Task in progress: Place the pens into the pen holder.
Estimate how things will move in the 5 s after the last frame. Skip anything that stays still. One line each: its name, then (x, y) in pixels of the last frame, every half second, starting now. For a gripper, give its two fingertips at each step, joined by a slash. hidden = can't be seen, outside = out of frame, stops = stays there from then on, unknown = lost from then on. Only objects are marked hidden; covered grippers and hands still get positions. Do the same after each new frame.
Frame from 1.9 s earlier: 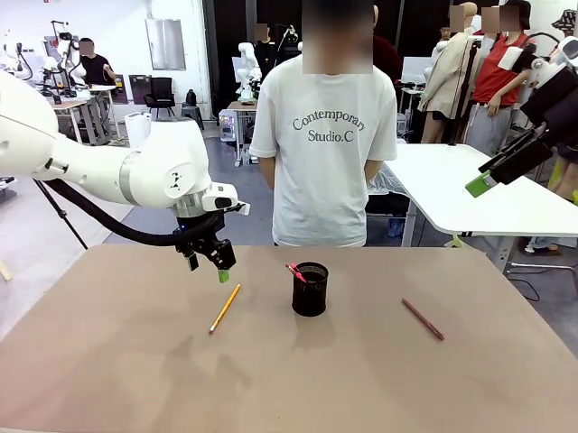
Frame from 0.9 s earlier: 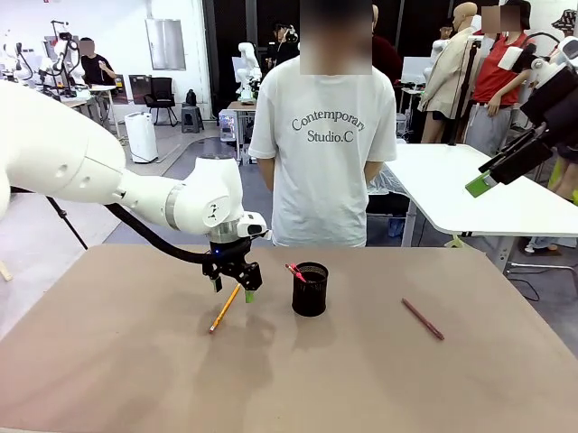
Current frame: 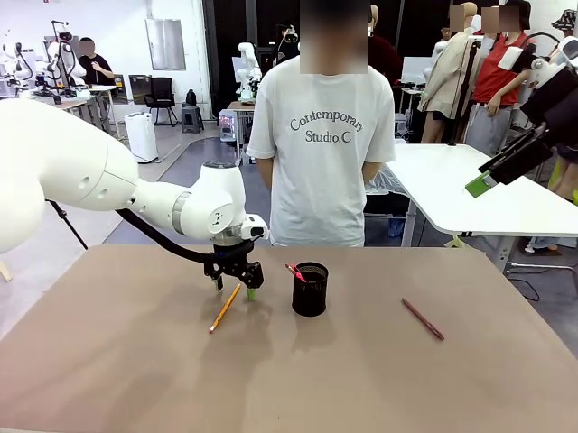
yellow pencil: (225, 309) (225, 309) (225, 309) (229, 304) (238, 274) (245, 237) (244, 227) (236, 233) (270, 230) (296, 228) (308, 229)
robot's left gripper: (250, 298)/(221, 289) (246, 297)/(225, 291) (240, 295)/(234, 294) (242, 297)/(240, 296) (247, 258)/(245, 258) (266, 201)/(266, 202) (241, 210)/(243, 208) (241, 211)/(243, 210) (270, 206)/(270, 204) (303, 211)/(303, 209) (314, 215)/(314, 213)

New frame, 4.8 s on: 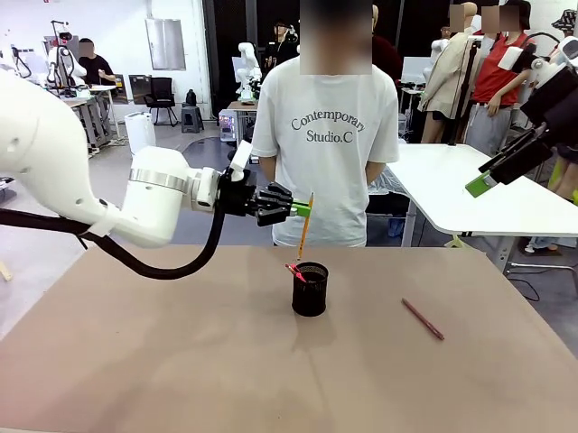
yellow pencil: (305, 226) (313, 233) (316, 256) (313, 285) stops
robot's left gripper: (309, 212)/(309, 209) (321, 220)/(321, 218) (319, 223)/(320, 216) (313, 229)/(318, 209) (309, 231)/(315, 206) (306, 233)/(312, 209) (263, 233)/(275, 212) (223, 214)/(235, 194) (182, 206)/(190, 185) stops

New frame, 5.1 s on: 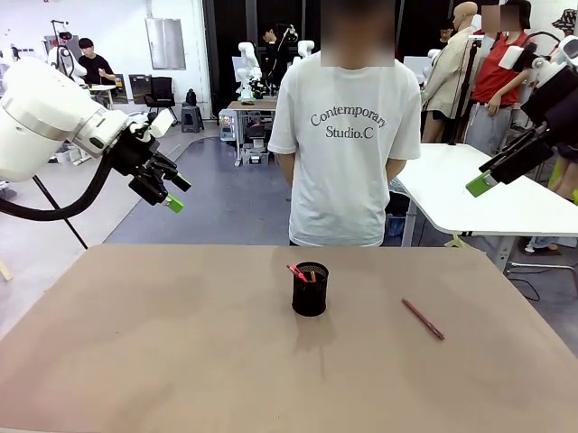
robot's right gripper: (484, 175)/(471, 191) (484, 175)/(471, 191) (484, 175)/(471, 191) (484, 175)/(471, 191) (486, 183)/(468, 196) (491, 192)/(466, 207) (475, 231)/(445, 243) (462, 247)/(432, 258) (460, 250)/(430, 260) (457, 255)/(429, 266) (436, 289)/(411, 302)

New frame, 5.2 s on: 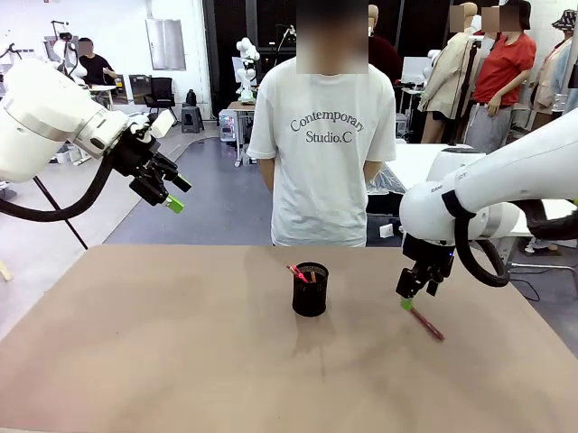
reddish-brown pen: (423, 319) (423, 319) (423, 319) (423, 319) (423, 319) (423, 319) (425, 320) (422, 307) (406, 272) (406, 249) (399, 236)
robot's right gripper: (430, 293)/(405, 306) (430, 298)/(404, 310) (429, 302)/(402, 313) (426, 300)/(399, 310) (426, 301)/(398, 311) (420, 302)/(402, 308) (413, 305)/(409, 306) (407, 302)/(404, 302) (388, 255)/(386, 255) (395, 228)/(396, 228) (395, 227)/(395, 227)

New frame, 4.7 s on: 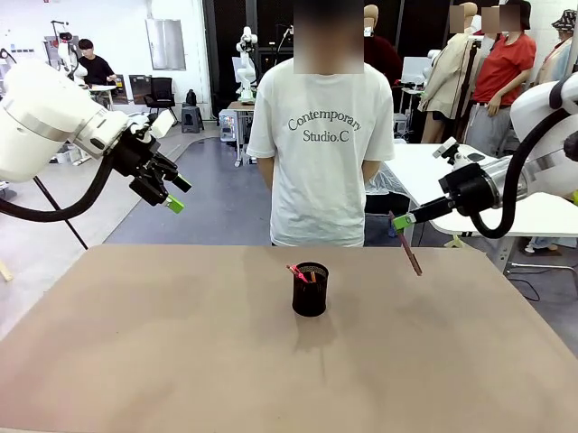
reddish-brown pen: (406, 244) (394, 230) (383, 217) (370, 216) (357, 217) (345, 219) (333, 225) (321, 233) (309, 255) (303, 282) (303, 282)
robot's right gripper: (394, 224)/(395, 224) (395, 228)/(395, 228) (381, 200)/(382, 200) (358, 190)/(360, 191) (355, 188)/(356, 190) (344, 198)/(345, 200) (323, 202)/(324, 204) (312, 211)/(313, 212) (312, 218)/(313, 220) (312, 216)/(317, 224) (321, 208)/(331, 222)

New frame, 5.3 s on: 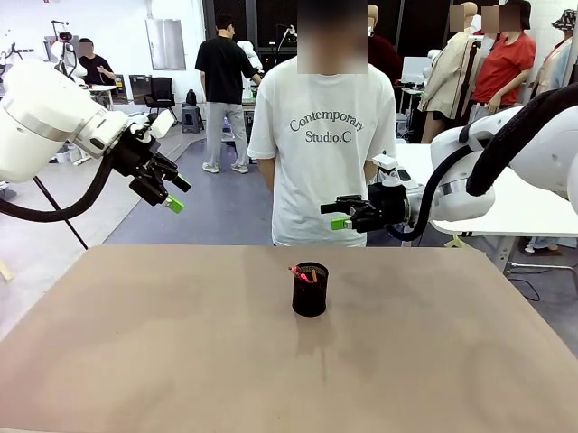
robot's right gripper: (321, 208)/(332, 222) (338, 203)/(349, 213) (374, 200)/(386, 213) (401, 190)/(411, 205) (407, 187)/(416, 203) stops

